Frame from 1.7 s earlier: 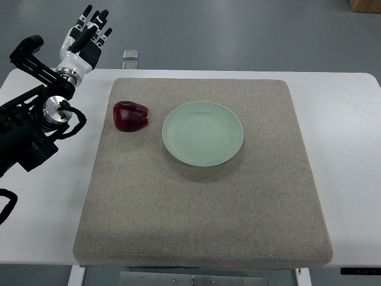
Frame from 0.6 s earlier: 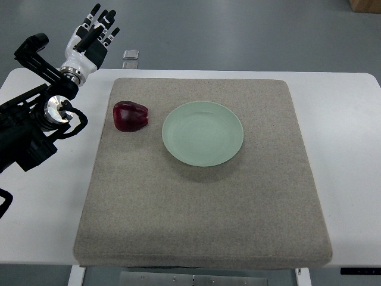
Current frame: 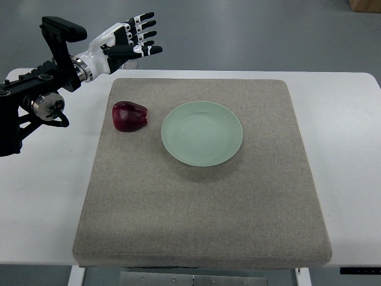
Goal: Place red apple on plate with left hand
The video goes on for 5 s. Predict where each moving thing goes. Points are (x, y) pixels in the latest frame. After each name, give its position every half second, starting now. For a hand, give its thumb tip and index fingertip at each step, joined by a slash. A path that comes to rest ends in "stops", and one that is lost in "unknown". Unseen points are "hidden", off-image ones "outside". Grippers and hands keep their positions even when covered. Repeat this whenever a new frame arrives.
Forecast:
dark red apple: (130, 116) (130, 116) (130, 116) (130, 116) (130, 116) (130, 116) (130, 116) (129, 119) (126, 124) (129, 113) (142, 97)
black and white robot hand: (161, 49)/(153, 14) (155, 62)/(156, 18) (148, 74)/(158, 23) (141, 93)/(163, 44) (130, 102)/(158, 60) (110, 120)/(144, 84) (105, 131)/(137, 97) (113, 140)/(144, 107) (116, 144)/(141, 115) (120, 131)/(141, 105) (133, 116)/(155, 88)

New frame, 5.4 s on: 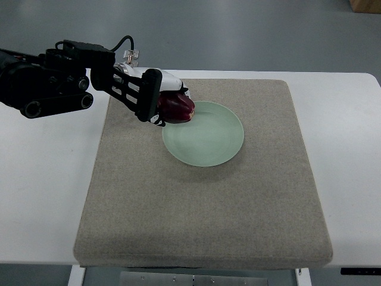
dark red apple: (176, 107) (202, 125) (199, 129) (202, 130) stops
black and white robot hand: (164, 125)/(189, 100) (189, 142)/(216, 119) (186, 145)/(213, 122) (190, 144)/(225, 115) (189, 117)/(222, 79) (163, 41)/(159, 14) outside outside (77, 0)/(63, 0) (83, 7)/(73, 6) (92, 14)/(80, 15)

